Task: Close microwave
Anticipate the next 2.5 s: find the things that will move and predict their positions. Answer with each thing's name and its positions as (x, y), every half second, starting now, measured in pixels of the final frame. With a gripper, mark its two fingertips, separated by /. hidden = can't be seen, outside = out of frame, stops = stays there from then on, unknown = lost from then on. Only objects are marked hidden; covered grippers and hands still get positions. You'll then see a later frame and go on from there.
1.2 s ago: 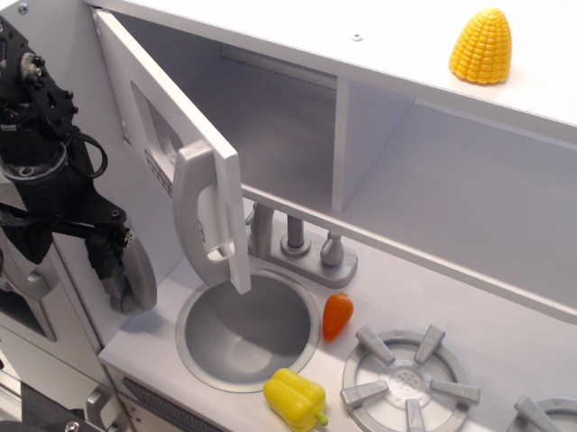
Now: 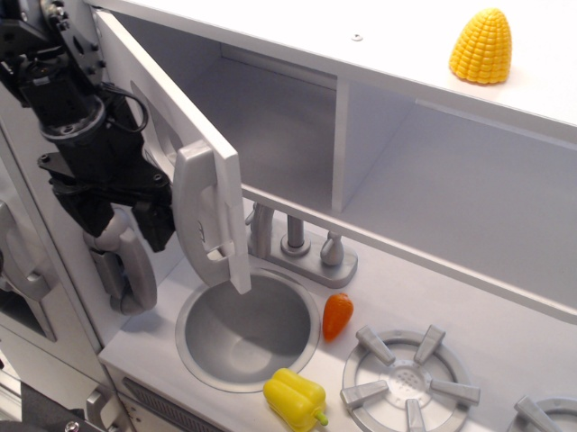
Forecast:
white microwave door with grey handle: (173, 151) (179, 149) (191, 144) (205, 135) (218, 125) (223, 119)
black robot gripper: (96, 236)/(159, 251) (126, 216)/(191, 229) (143, 206)/(210, 216) (168, 186)/(235, 192) (192, 163)/(259, 167) (208, 148)/(273, 152)

